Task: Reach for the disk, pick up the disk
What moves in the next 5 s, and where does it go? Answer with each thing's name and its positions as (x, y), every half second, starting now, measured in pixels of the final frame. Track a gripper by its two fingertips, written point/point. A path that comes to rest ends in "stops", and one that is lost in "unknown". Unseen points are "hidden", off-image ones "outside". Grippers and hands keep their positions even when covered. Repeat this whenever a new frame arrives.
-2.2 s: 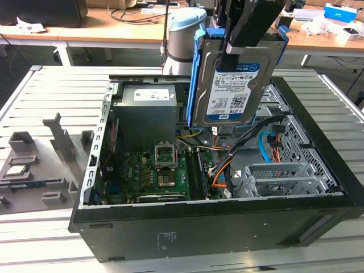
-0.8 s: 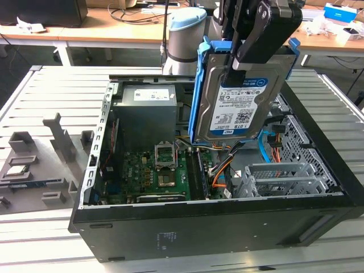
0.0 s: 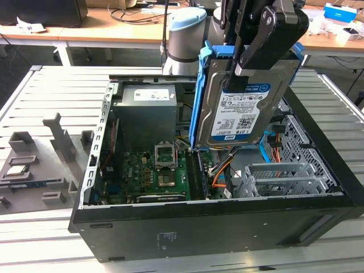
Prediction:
hard disk in blue caddy: (242, 98) (244, 103) (246, 107) (248, 110) (249, 113) (251, 116) (252, 119) (254, 124) (257, 128) (265, 127) (273, 127)
black robot gripper: (234, 92)/(233, 83) (236, 96)/(234, 88) (237, 101)/(235, 92) (239, 104)/(236, 95) (240, 108)/(238, 98) (242, 111)/(239, 102) (243, 115)/(241, 106) (245, 120)/(243, 110) (247, 125)/(245, 115) (258, 125)/(255, 114) (270, 124)/(266, 114)

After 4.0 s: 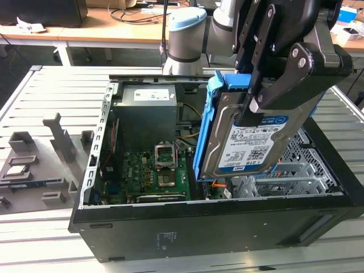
hard disk in blue caddy: (257, 128) (265, 127) (273, 127) (281, 126) (289, 126) (295, 126) (301, 126) (306, 126) (312, 126) (320, 127) (326, 127)
black robot gripper: (247, 125)/(245, 115) (258, 125)/(255, 114) (270, 124)/(266, 114) (281, 124)/(277, 114) (292, 123)/(287, 113) (299, 124)/(294, 114) (306, 124)/(301, 114) (314, 124)/(308, 114) (321, 125)/(315, 114) (330, 125)/(324, 115) (337, 125)/(330, 115)

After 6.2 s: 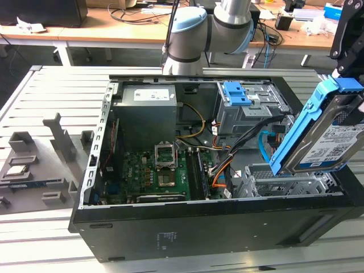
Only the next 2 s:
hard disk in blue caddy: (335, 127) (337, 127) (332, 127) (324, 127) (317, 127)
black robot gripper: (348, 125)/(341, 115) (350, 126)/(342, 115) (344, 125)/(337, 115) (335, 125)/(328, 116) (326, 126)/(320, 117)

